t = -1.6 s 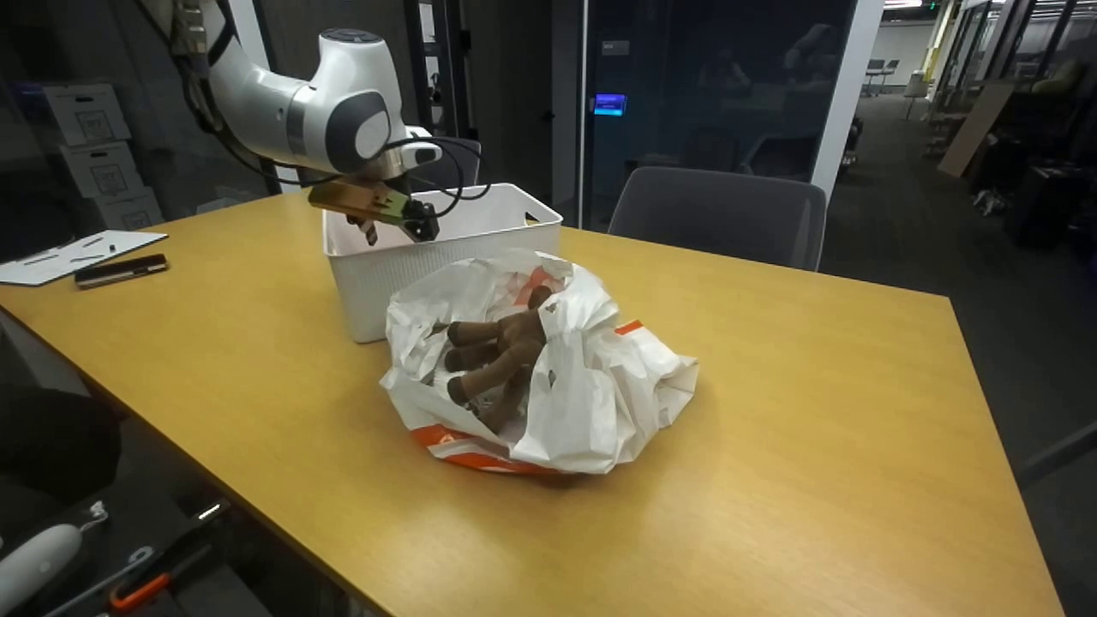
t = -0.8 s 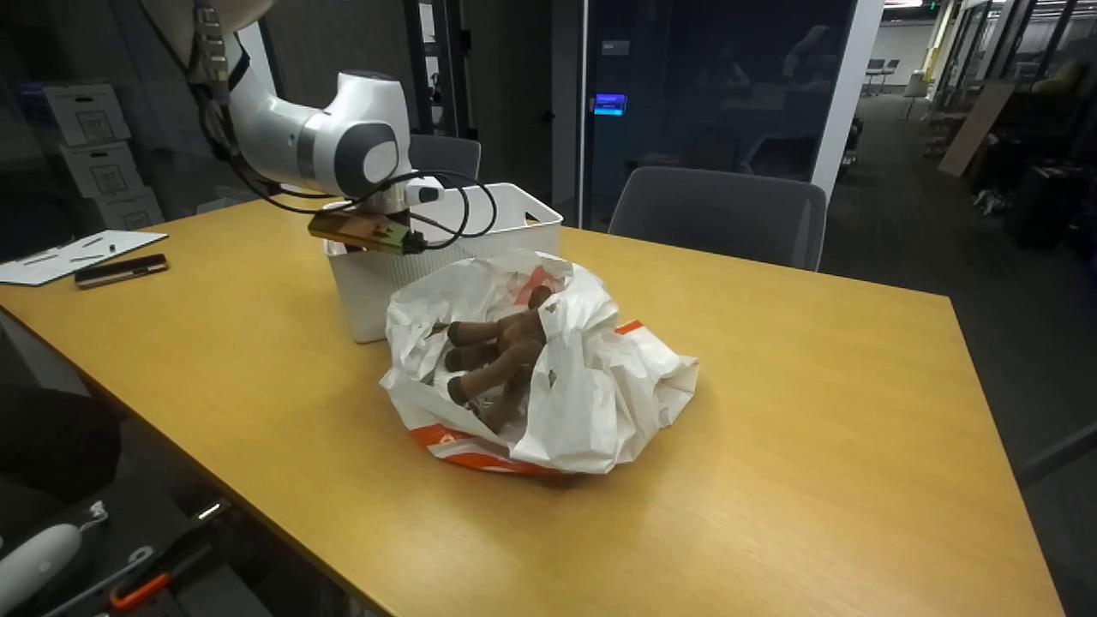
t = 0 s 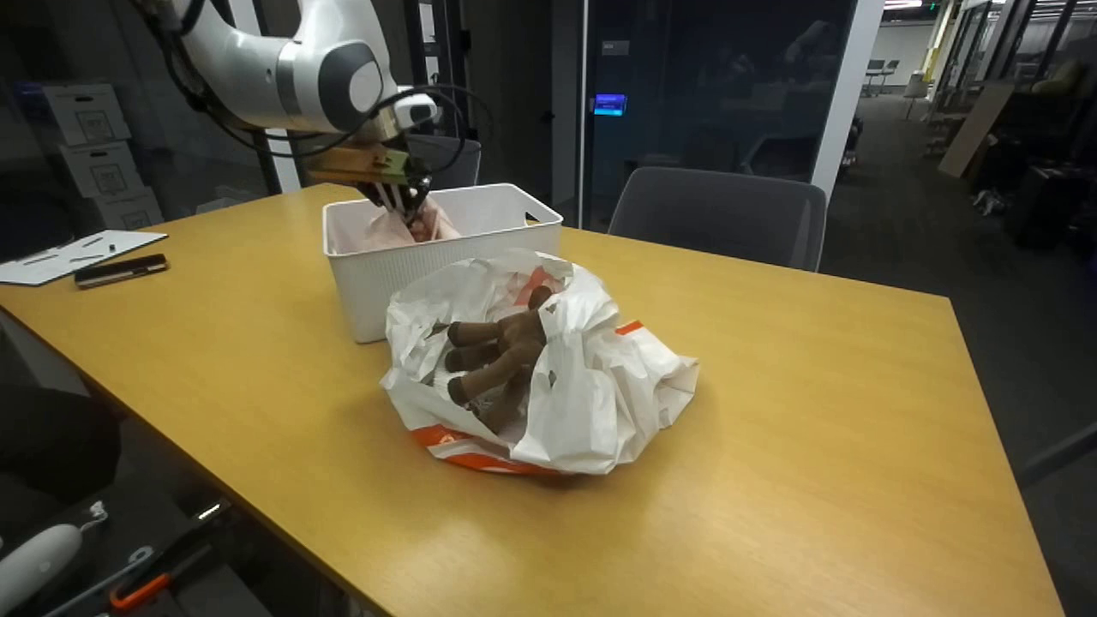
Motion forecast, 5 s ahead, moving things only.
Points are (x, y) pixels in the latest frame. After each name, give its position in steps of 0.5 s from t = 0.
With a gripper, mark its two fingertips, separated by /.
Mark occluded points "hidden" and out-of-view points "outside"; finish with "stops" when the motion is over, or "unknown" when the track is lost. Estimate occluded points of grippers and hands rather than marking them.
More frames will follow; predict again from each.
peach cloth: (408, 250) (402, 153) (395, 56) (411, 113) (421, 204) (427, 287) (453, 320) (485, 327) (506, 341) (528, 343) (526, 348)
white and orange plastic bag: (531, 367) (531, 367) (531, 367) (531, 367) (531, 367) (531, 367) (531, 367) (538, 364) (551, 359) (567, 350) (568, 349)
gripper: (409, 227)/(405, 227) (419, 91)/(414, 92) outside/(382, 1) (397, 66)/(393, 68) (426, 157)/(423, 158) (414, 264)/(412, 263) (460, 280)/(456, 280) (490, 288)/(485, 289) (512, 326)/(507, 326) (555, 308)/(550, 310) (533, 341)/(528, 341)

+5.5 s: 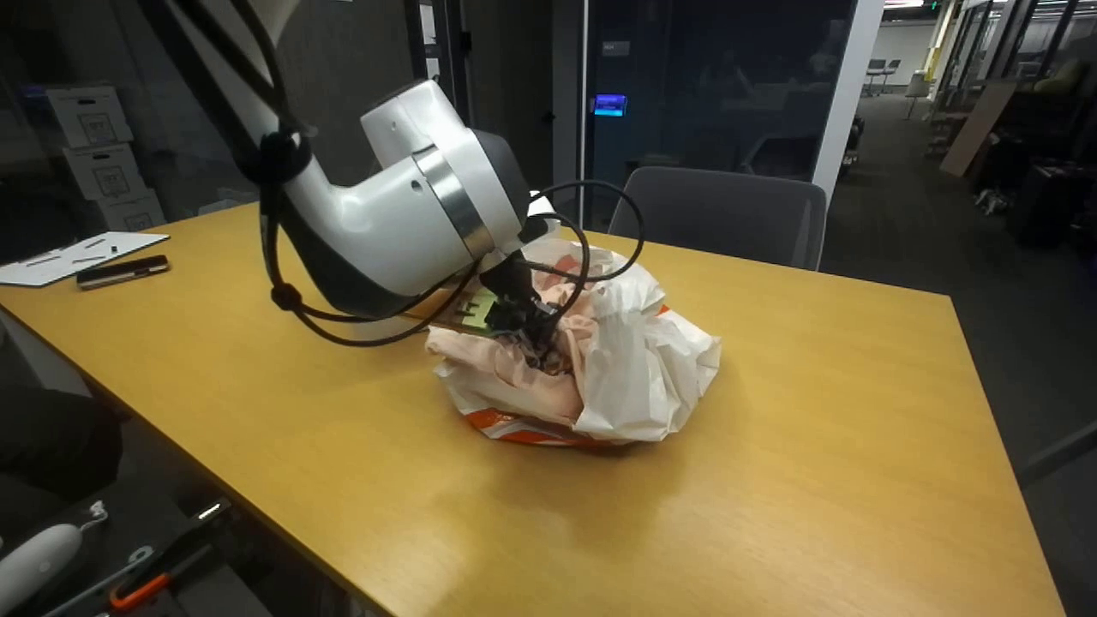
peach cloth: (526, 346) (524, 346) (520, 345) (504, 335) stops
gripper: (544, 357)/(539, 356) (546, 385)/(542, 383) (559, 380)/(532, 373) (541, 309)/(491, 307) (503, 223)/(454, 228) (426, 190)/(376, 190) (422, 227)/(375, 223) (427, 229)/(380, 226) (454, 228)/(409, 232) (464, 254)/(419, 258) (478, 275)/(434, 279)

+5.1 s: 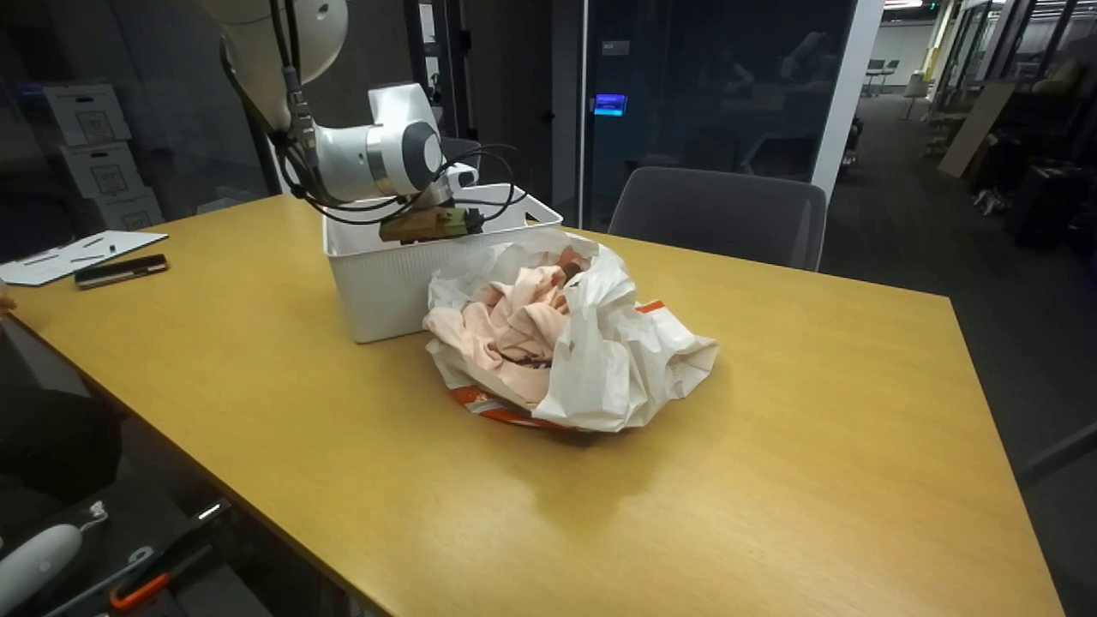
dark pink cloth: hidden hidden hidden (468, 254) (485, 189) (491, 100) (444, 130) (394, 169) (339, 223) (272, 319) (285, 352)
gripper: (478, 277)/(434, 281) (472, 283)/(442, 286) (460, 283)/(456, 283) (467, 243)/(464, 243) (481, 142)/(478, 143) (484, 43)/(481, 46) (464, 3)/(461, 6) (411, 43)/(408, 46) (339, 161)/(336, 162) (273, 257)/(268, 255) (275, 281)/(251, 264)

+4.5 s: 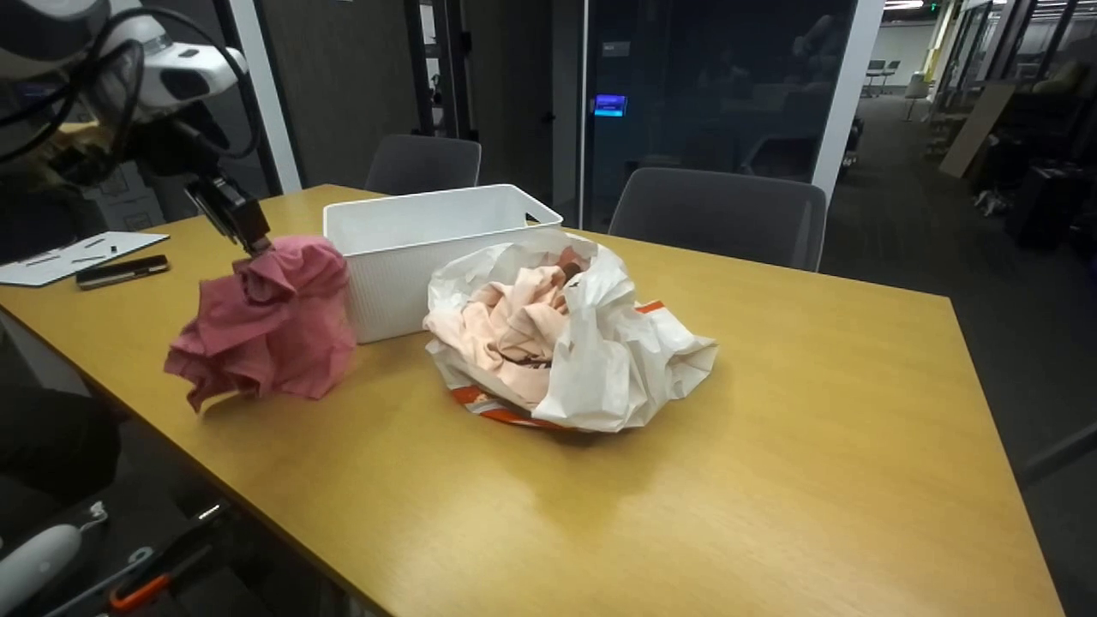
dark pink cloth: (267, 326) (287, 354) (306, 383) (313, 395) (313, 395) (312, 396) (314, 398) (318, 397) (329, 394) (342, 366) (357, 329)
gripper: (272, 261)/(266, 258) (276, 281)/(251, 264) (283, 292)/(250, 270) (299, 330)/(264, 308) (292, 365)/(255, 342) (298, 388)/(255, 366) (321, 403)/(265, 398) (328, 417)/(271, 411) (328, 416)/(299, 410) (336, 373)/(332, 372) (345, 313)/(343, 313)

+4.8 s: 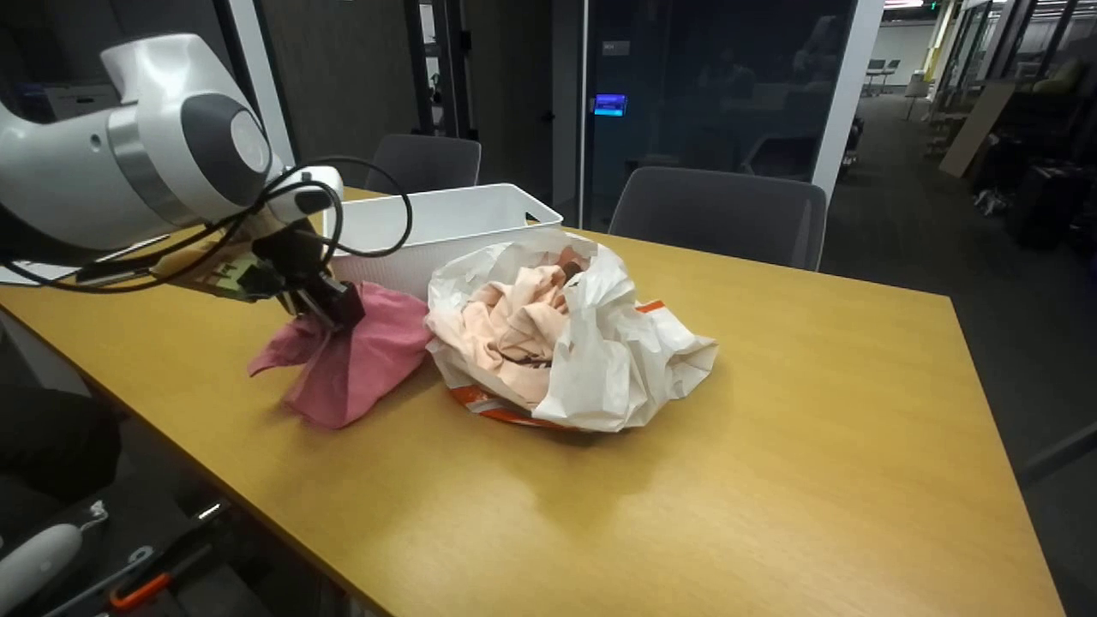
peach cloth: (506, 333) (506, 333) (506, 333) (506, 333) (506, 335) (506, 340) (506, 343) (522, 341) (539, 344) stops
dark pink cloth: (350, 350) (367, 298) (384, 247) (429, 241) (478, 265) (501, 293) (511, 311) (531, 312) (547, 317) stops
white and orange plastic bag: (559, 338) (559, 338) (559, 338) (559, 338) (559, 338) (559, 338) (560, 338) (577, 335) (591, 333) stops
gripper: (342, 336)/(340, 335) (352, 262)/(350, 262) (364, 214)/(363, 214) (411, 221)/(409, 221) (461, 232)/(459, 233) (495, 287)/(493, 288) (519, 304)/(516, 305) (541, 313)/(539, 314) (565, 318)/(562, 319) (559, 339)/(556, 340) (566, 343)/(560, 345)

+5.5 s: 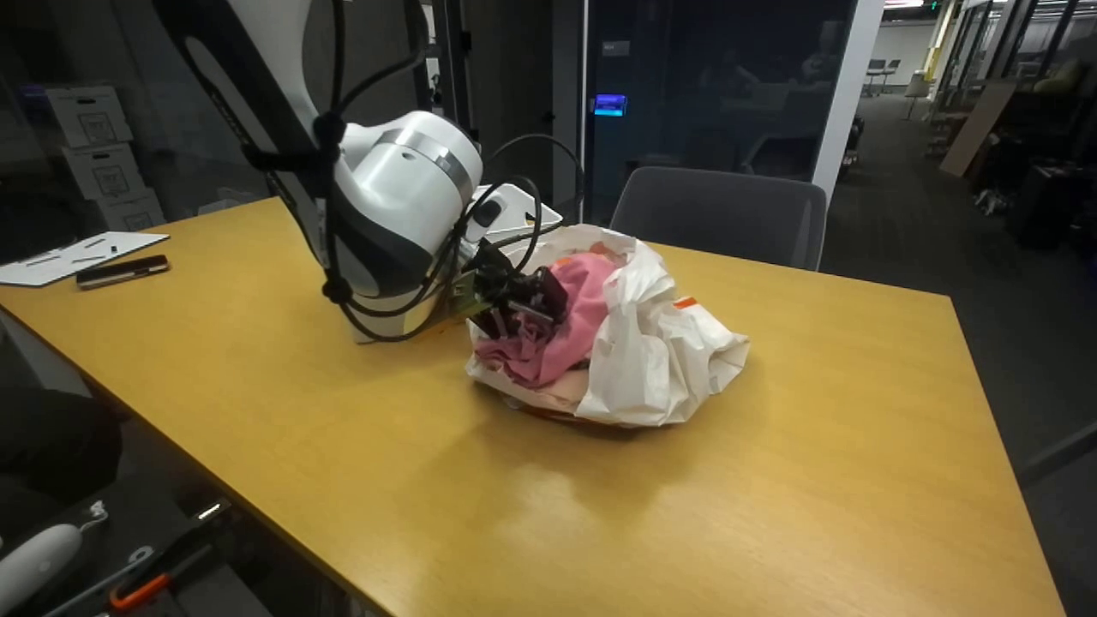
dark pink cloth: (548, 320) (548, 315) (548, 317) (548, 317) (548, 317) (548, 317) (548, 317) (547, 316) (546, 317) (542, 314) (528, 300)
white and orange plastic bag: (596, 331) (596, 331) (596, 331) (596, 331) (596, 331) (596, 331) (596, 331) (596, 332) (592, 333) (579, 328) (559, 315)
gripper: (570, 330)/(540, 342) (560, 298)/(515, 318) (532, 263)/(487, 277) (471, 264)/(423, 262) (469, 275)/(419, 274) (470, 324)/(422, 321) (487, 333)/(442, 338) (475, 329)/(455, 333) (468, 340)/(466, 341) (433, 331)/(430, 331) (428, 213)/(425, 215)

